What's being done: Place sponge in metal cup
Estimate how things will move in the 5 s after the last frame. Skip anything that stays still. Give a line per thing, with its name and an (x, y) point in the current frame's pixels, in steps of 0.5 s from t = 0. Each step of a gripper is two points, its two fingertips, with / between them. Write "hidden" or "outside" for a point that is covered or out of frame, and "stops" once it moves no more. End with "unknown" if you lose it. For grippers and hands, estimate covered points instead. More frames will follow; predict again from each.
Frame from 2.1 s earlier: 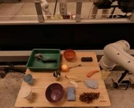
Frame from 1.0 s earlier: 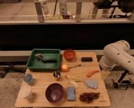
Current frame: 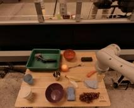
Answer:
robot's right gripper: (100, 80)/(95, 65) (96, 82)/(90, 67) (92, 84)/(86, 69) (89, 87)/(81, 72) (86, 88)/(76, 74) (83, 89)/(73, 76) (81, 90)/(71, 78) (80, 91)/(69, 79) (78, 91)/(68, 79) (77, 91)/(68, 79) (77, 91)/(68, 79)

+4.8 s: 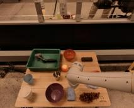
blue sponge: (71, 94) (71, 94) (71, 94) (71, 94) (71, 94) (71, 94) (71, 94) (71, 92) (70, 91) (70, 89) (69, 88)
robot's right gripper: (77, 91)/(68, 79) (76, 91)/(66, 79) (75, 91)/(64, 81) (75, 93)/(63, 83) (76, 94)/(65, 84) (77, 95)/(65, 85) (76, 95)/(65, 86) (76, 95)/(65, 86) (71, 93)/(68, 90) (70, 91)/(69, 90) (70, 90)/(69, 90)

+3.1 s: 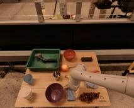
blue sponge: (71, 94) (71, 92) (70, 91) (70, 89) (69, 88) (69, 86) (68, 85) (68, 83) (68, 81) (67, 80) (67, 78)
robot's right gripper: (76, 95)/(65, 86) (75, 95)/(65, 87) (70, 92)/(68, 90) (70, 91)/(69, 90) (70, 90)/(69, 90) (70, 90)/(70, 89) (70, 89)/(69, 88) (70, 86)/(69, 85) (69, 82)/(68, 82) (68, 79)/(68, 78) (68, 76)/(67, 75)

